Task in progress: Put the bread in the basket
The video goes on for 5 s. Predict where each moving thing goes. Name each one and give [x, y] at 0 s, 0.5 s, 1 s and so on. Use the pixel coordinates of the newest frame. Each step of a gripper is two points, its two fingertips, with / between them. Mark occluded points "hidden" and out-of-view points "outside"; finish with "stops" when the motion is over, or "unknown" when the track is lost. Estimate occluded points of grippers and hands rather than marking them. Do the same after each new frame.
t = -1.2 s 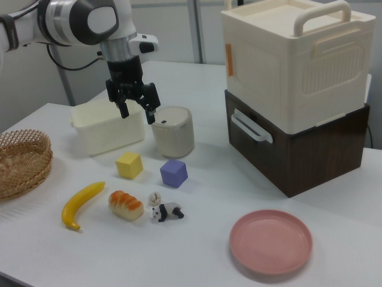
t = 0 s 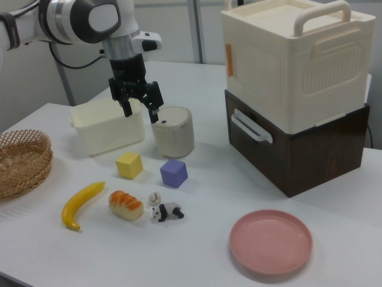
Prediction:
bread loaf: [126, 205] [126, 205] [126, 205] [126, 205] [126, 205] [126, 205] [126, 205] [126, 205] [127, 203] [107, 176] [88, 150]
gripper: [128, 115]/[155, 122] [126, 117]/[152, 124] [124, 119]/[150, 125] [118, 124]/[145, 130] [99, 144]/[129, 147] [105, 167]/[133, 165] [112, 191]/[139, 182] [119, 215]/[145, 200] [125, 212]/[139, 198] [103, 183]/[118, 178] [80, 154]/[98, 157]

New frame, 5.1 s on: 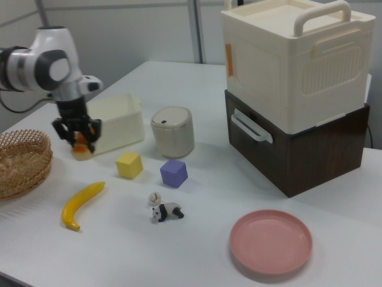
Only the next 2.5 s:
bread loaf: [83, 142] [22, 140] [7, 162] hidden hidden hidden
gripper: [74, 146]/[92, 152] [11, 139]/[29, 145] [4, 151]/[9, 154] [17, 150]/[22, 152] [50, 137]/[65, 139] [83, 123]/[109, 127]

